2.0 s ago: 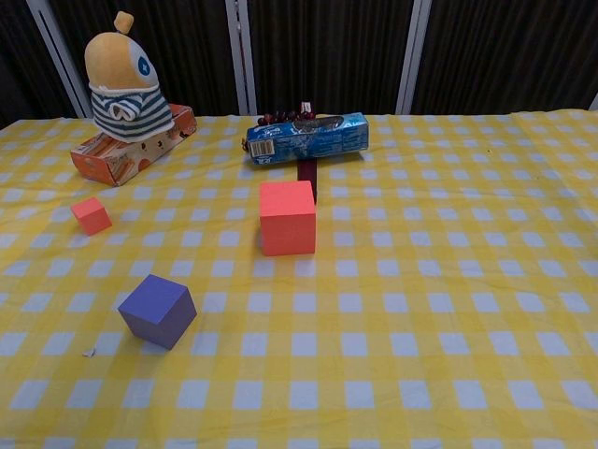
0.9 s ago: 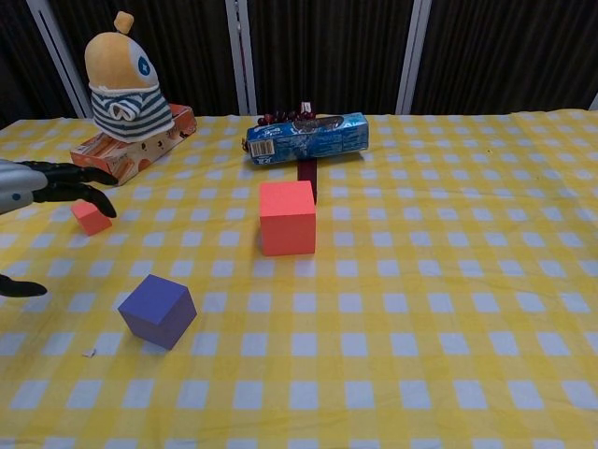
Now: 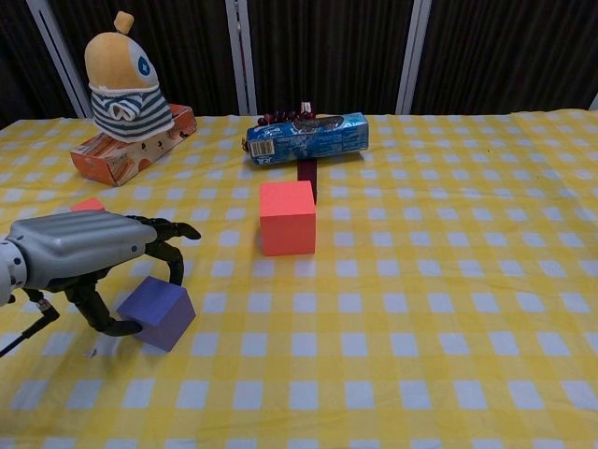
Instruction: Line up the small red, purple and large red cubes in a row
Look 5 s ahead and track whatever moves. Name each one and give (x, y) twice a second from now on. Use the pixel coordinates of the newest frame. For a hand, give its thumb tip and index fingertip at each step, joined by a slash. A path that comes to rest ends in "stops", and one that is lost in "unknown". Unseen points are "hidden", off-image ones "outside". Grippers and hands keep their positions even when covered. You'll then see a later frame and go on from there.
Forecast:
purple cube: (156, 313) (161, 259) (198, 226) (217, 222) (231, 222) (236, 226) stops
grey robot hand: (140, 327)/(176, 285) (148, 273)/(174, 232) (192, 238)/(203, 202) (214, 233)/(221, 198) (229, 233)/(234, 199) (232, 240)/(239, 198) (221, 239)/(231, 187) (111, 218)/(122, 175) (62, 227)/(83, 183) (47, 216)/(84, 175) (51, 221)/(96, 186)

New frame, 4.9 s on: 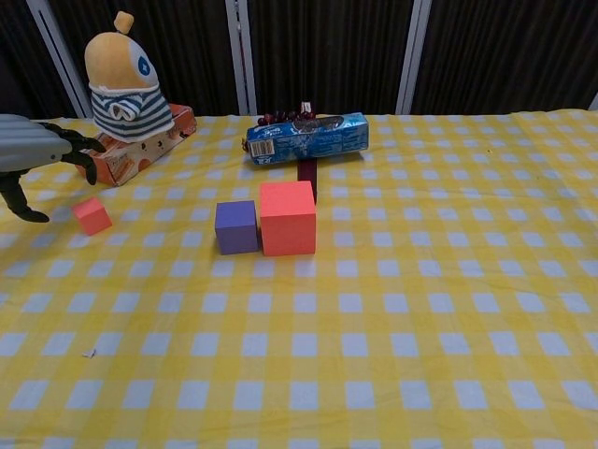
small red cube: (92, 216) (91, 216) (86, 218) (98, 214) (121, 224) (154, 230) (179, 228) (196, 232) (202, 231) stops
grey robot hand: (48, 220)/(93, 183) (65, 227)/(108, 195) (73, 229)/(99, 209) (90, 224)/(108, 205) (116, 233)/(127, 210) (151, 239)/(156, 215) (179, 237)/(180, 212) (197, 242)/(197, 216) (203, 242)/(203, 215) (205, 245)/(207, 213) (186, 235)/(195, 211)

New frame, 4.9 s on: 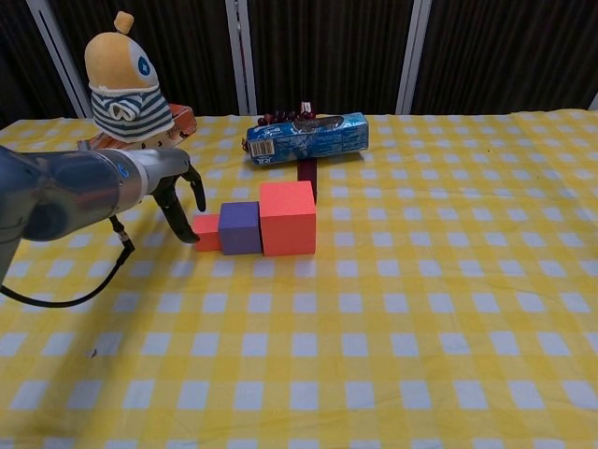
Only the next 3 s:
grey robot hand: (197, 239)/(203, 210) (140, 215)/(165, 211) (142, 227)/(170, 226) (160, 239)/(187, 235) (172, 243)/(200, 236) (150, 239)/(180, 223) (51, 162)/(35, 123)

